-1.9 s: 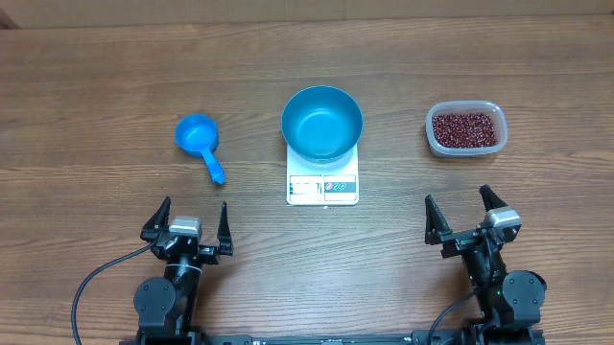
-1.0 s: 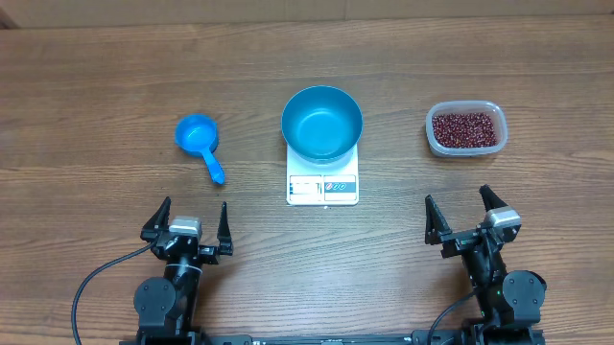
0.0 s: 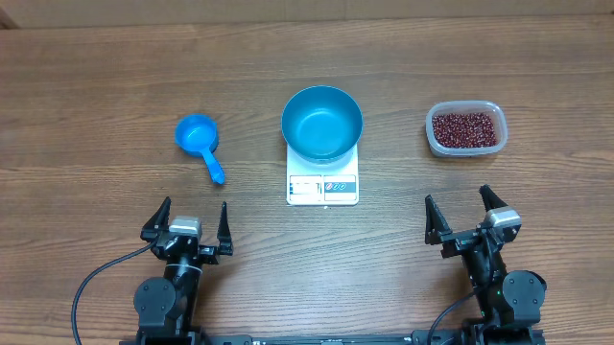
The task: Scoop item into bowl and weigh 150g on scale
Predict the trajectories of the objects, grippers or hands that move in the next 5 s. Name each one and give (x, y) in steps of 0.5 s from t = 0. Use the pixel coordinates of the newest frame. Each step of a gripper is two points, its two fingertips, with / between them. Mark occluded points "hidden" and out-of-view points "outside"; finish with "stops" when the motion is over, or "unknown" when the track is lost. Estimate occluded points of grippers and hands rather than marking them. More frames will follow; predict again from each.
robot's left gripper: (172, 199)/(224, 205) (172, 199)/(224, 205) (172, 199)/(224, 205) (172, 199)/(224, 205) (172, 199)/(224, 205) (172, 199)/(224, 205) (172, 199)/(224, 205) (164, 188)/(219, 192) (168, 157)/(221, 158) (220, 169)/(260, 168) (212, 189)/(242, 174)

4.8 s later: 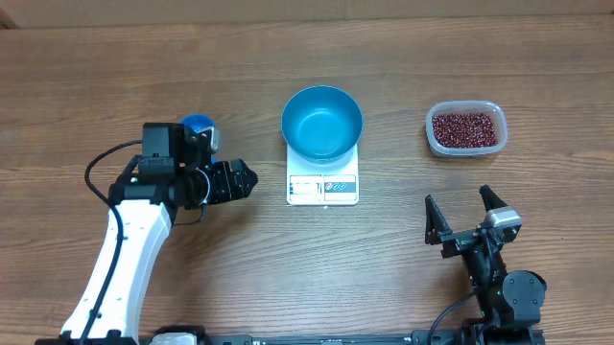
blue plastic scoop: (200, 142) (200, 142) (200, 142) (200, 142) (200, 142) (200, 142) (200, 142) (198, 144) (197, 146) (202, 140) (233, 141)
robot's left gripper: (223, 187)/(255, 178) (198, 187)/(226, 169) (202, 179)/(225, 162) (197, 177)/(223, 161) (170, 162)/(203, 150) (152, 133)/(188, 125) (163, 143)/(188, 135) (173, 147)/(185, 143) (179, 144)/(179, 144) (180, 129)/(180, 129) (223, 148)/(223, 148)

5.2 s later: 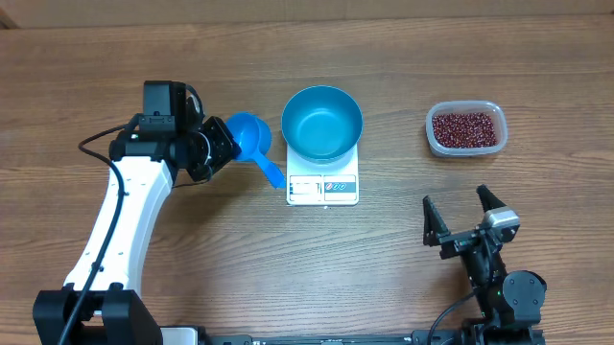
blue plastic scoop: (252, 143) (248, 139) (244, 135) (234, 132) (213, 129) (207, 125) (206, 122) (206, 122) (214, 124) (235, 124) (258, 125)
robot's left gripper: (237, 148)/(237, 148) (234, 141)/(234, 140) (228, 139)/(228, 139) (219, 138)/(220, 138) (192, 137)/(192, 137) (191, 132)/(191, 132) (190, 128)/(190, 128) (190, 129)/(190, 129) (195, 131)/(195, 131) (212, 131)/(212, 131) (248, 136)/(248, 135)
robot's right gripper: (427, 199)/(477, 187) (403, 215)/(440, 193) (395, 184)/(426, 182) (381, 167)/(386, 169) (346, 177)/(346, 177) (334, 184)/(334, 184) (327, 189)/(327, 189) (327, 191)/(327, 191) (323, 193)/(323, 193) (316, 171)/(317, 170) (285, 148)/(308, 149)

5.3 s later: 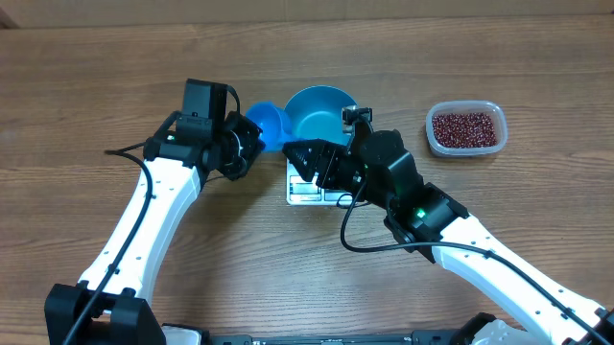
blue plastic scoop: (273, 130) (279, 134) (284, 137) (289, 140) (291, 141) (306, 134) (366, 125) (423, 117) stops
robot's left gripper: (261, 144)/(261, 143) (265, 150)/(265, 150) (271, 152)/(271, 152) (276, 154)/(276, 154) (276, 156)/(278, 152) (266, 163)/(287, 130) (270, 127)/(278, 122) (338, 182)/(338, 182) (334, 188)/(335, 188) (330, 188)/(330, 188) (328, 188)/(328, 188)
robot's right gripper: (288, 147)/(309, 150) (297, 146)/(308, 148) (296, 148)/(305, 149) (297, 148)/(304, 149) (300, 148)/(301, 148) (309, 144)/(309, 144) (392, 123)/(392, 123) (430, 125)/(430, 125) stops

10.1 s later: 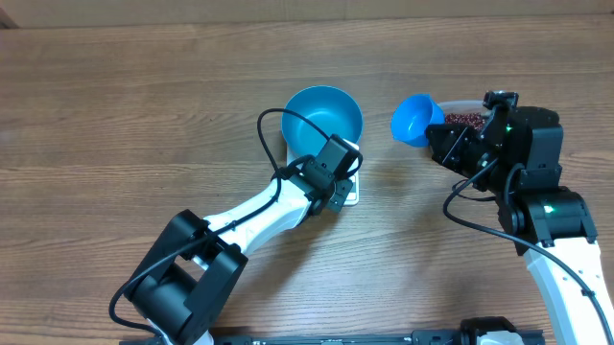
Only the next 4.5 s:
blue plastic scoop: (421, 123) (421, 123) (421, 124) (421, 125) (421, 125) (421, 126) (427, 124) (433, 123) (440, 118) (447, 110)
robot's left gripper: (330, 183)/(330, 183) (330, 184)/(330, 184) (330, 184)/(330, 184) (329, 184)/(330, 185) (325, 187)/(326, 187) (325, 168)/(325, 168) (301, 186)/(301, 186) (295, 202)/(295, 202) (275, 187)/(275, 187) (286, 193)/(287, 193)
robot's right gripper: (430, 131)/(430, 131) (430, 131)/(430, 131) (430, 131)/(430, 131) (429, 132)/(429, 132) (429, 133)/(429, 133) (429, 133)/(429, 133) (429, 139)/(429, 139) (443, 130)/(443, 130) (449, 127)/(449, 127) (456, 117)/(456, 117)

